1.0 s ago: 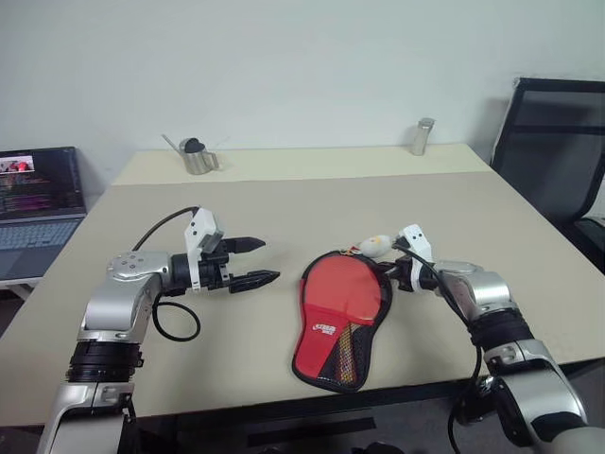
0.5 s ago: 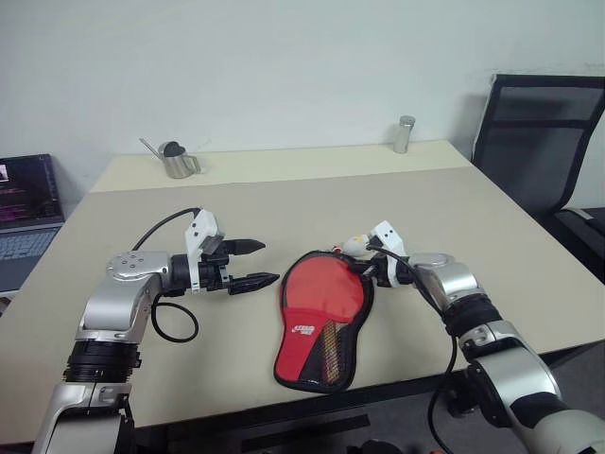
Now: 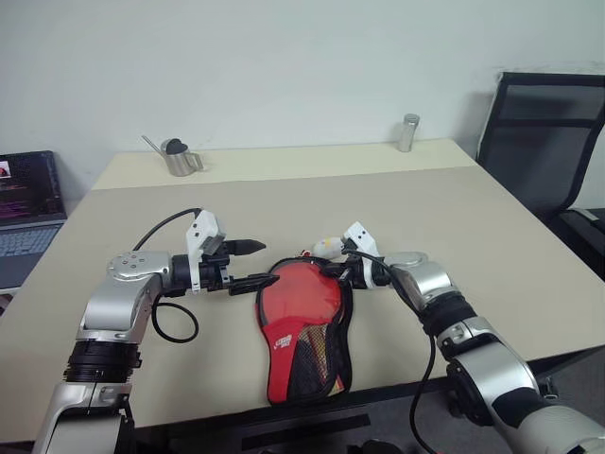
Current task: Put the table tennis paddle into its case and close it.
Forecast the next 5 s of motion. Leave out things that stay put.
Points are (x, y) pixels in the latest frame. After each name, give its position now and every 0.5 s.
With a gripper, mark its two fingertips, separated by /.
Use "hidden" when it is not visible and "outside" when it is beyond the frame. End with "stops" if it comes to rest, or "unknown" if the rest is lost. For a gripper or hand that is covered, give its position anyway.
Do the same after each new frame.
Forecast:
red and black paddle case: (305, 329) (308, 328) (312, 327) (313, 326) (315, 325) stops
red table tennis paddle: (304, 311) (308, 312) (312, 311) (313, 310) (315, 309) stops
white plush zipper charm: (329, 248) (332, 249) (337, 249) (336, 249) (339, 249) (340, 249) (339, 249) (338, 248) (340, 246) (350, 241) (372, 246)
left gripper: (267, 246)/(280, 277) (270, 247)/(284, 278) (270, 245)/(284, 277) (278, 250)/(290, 282) (297, 271)/(307, 305) (302, 279)/(311, 312) (302, 281)/(312, 314) (303, 280)/(313, 313) (304, 275)/(315, 305) (305, 277)/(316, 309) (308, 278)/(319, 309)
right gripper: (320, 270)/(321, 273) (327, 268)/(327, 272) (369, 263)/(349, 286) (376, 241)/(357, 264) (385, 233)/(369, 262) (354, 226)/(347, 262) (350, 233)/(345, 267) (344, 237)/(342, 265) (344, 243)/(343, 252) (353, 238)/(352, 248) (376, 242)/(375, 252)

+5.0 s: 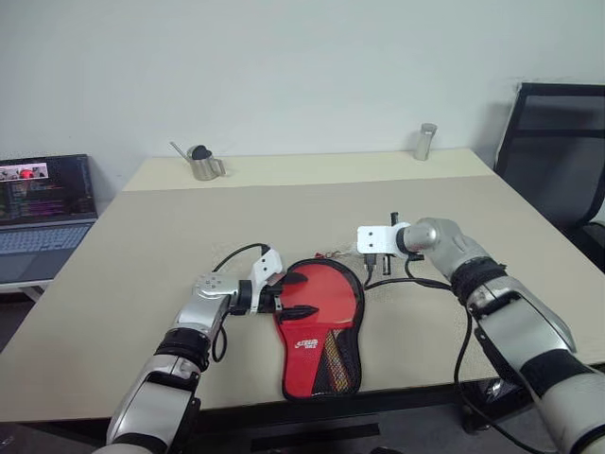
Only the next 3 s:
red and black paddle case: (320, 326) (325, 327) (331, 327) (337, 328) (341, 330) stops
red table tennis paddle: (320, 311) (325, 312) (331, 312) (337, 313) (341, 315) stops
white plush zipper charm: (372, 246) (391, 297) (409, 348) (423, 386) hidden (414, 447) (377, 433)
left gripper: (308, 278)/(319, 309) (315, 279)/(325, 311) (322, 280)/(331, 312) (329, 281)/(337, 313) (333, 282)/(341, 314) stops
right gripper: (376, 242)/(375, 252) (398, 293)/(397, 303) (419, 345)/(418, 354) (434, 383)/(433, 393) outside (416, 435)/(414, 452) (408, 281)/(395, 316)

